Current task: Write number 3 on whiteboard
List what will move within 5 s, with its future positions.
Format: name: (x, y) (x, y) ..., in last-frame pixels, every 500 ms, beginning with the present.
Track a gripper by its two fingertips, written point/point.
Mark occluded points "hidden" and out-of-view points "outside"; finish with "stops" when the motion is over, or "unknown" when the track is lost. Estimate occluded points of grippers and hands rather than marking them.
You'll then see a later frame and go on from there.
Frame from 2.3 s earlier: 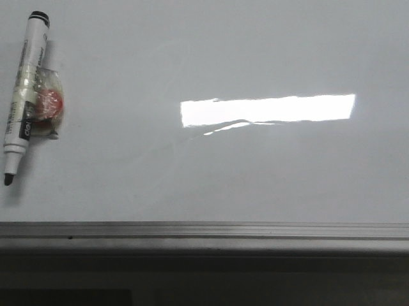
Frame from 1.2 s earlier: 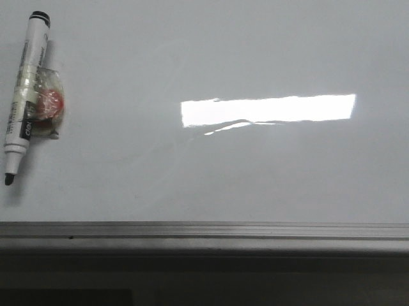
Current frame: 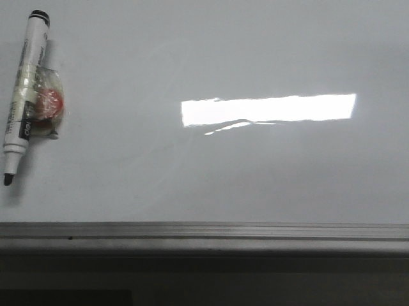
white marker with taped red magnet: (27, 97) (27, 97) (27, 97) (27, 97) (27, 97) (27, 97) (32, 97) (52, 95) (89, 74) (109, 63) (110, 67)
left gripper: outside outside outside outside outside outside (45, 135)/(30, 129) (51, 135)/(39, 124) (82, 119)/(67, 97) (100, 110)/(85, 81) (100, 113)/(86, 83)
right gripper: outside outside outside outside outside outside outside outside (155, 48)/(212, 48) (132, 51)/(182, 51) (95, 56)/(131, 56)

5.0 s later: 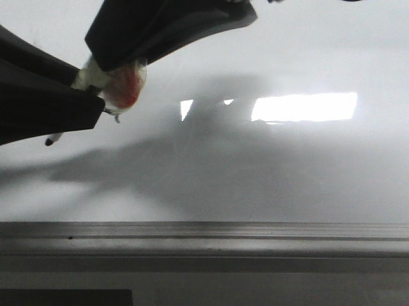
white marker with taped red magnet: (110, 67) (115, 1) (173, 4) (176, 46) (121, 45) (66, 44) (51, 37) (48, 82) (37, 96) (37, 99) (36, 100)
left gripper: (100, 113)/(86, 83) (35, 105)/(15, 65) (32, 101)/(15, 66) (32, 102)/(15, 68) (46, 108)/(22, 72) (59, 115)/(29, 76) (57, 110)/(34, 86) (66, 136)/(48, 140) (56, 144)/(39, 153) (58, 139)/(25, 153) outside
right gripper: (95, 56)/(131, 56) outside outside (174, 24)/(201, 28) (115, 22)/(149, 27) (55, 21)/(97, 27) (10, 6)/(109, 22) outside outside outside outside

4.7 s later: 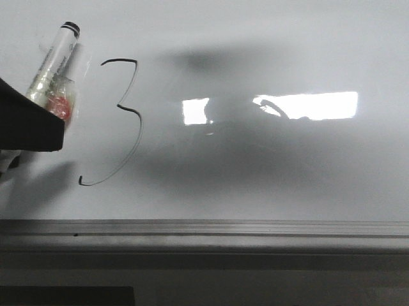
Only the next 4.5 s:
white marker with taped red magnet: (40, 100) (34, 99) stops

